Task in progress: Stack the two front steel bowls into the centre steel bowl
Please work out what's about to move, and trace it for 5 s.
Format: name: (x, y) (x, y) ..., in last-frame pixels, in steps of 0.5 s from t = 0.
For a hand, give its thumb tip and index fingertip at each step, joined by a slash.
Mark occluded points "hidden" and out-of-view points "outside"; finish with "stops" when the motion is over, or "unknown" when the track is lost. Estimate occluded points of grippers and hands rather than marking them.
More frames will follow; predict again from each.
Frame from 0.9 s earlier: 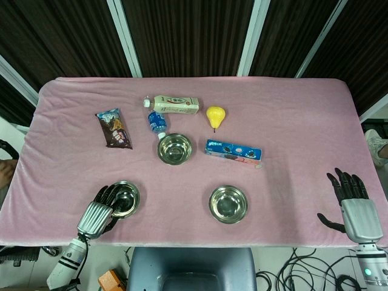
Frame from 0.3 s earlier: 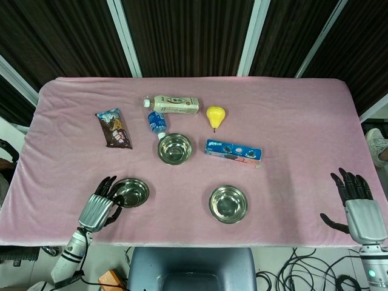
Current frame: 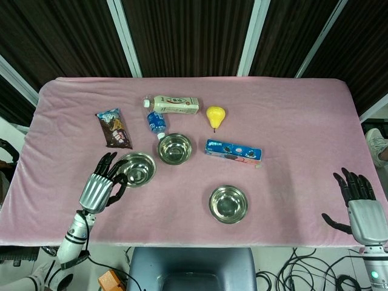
steel bowl: (136, 169) (164, 139) (174, 149) stops
steel bowl: (228, 204) (228, 204) (228, 204) (228, 204) (228, 204) (228, 203) (226, 187) (210, 148) (180, 144) (173, 149) (173, 149)
left robot hand: (123, 176)/(127, 161) (154, 144)/(157, 130) (166, 156)/(167, 140) (123, 172)/(127, 148) (82, 190)/(82, 160) (70, 196)/(67, 167) (67, 196)/(64, 167) (61, 196)/(54, 166) (54, 195)/(46, 166) (52, 198)/(44, 169) (50, 206)/(45, 176)
right robot hand: (322, 214)/(333, 173) (335, 213)/(352, 172) (341, 214)/(362, 172) (312, 213)/(318, 173) (270, 216)/(260, 178) (236, 222)/(220, 186) (227, 203)/(213, 175) (206, 162)/(195, 134) (174, 153)/(164, 132) (189, 167)/(180, 152) (269, 194)/(265, 155)

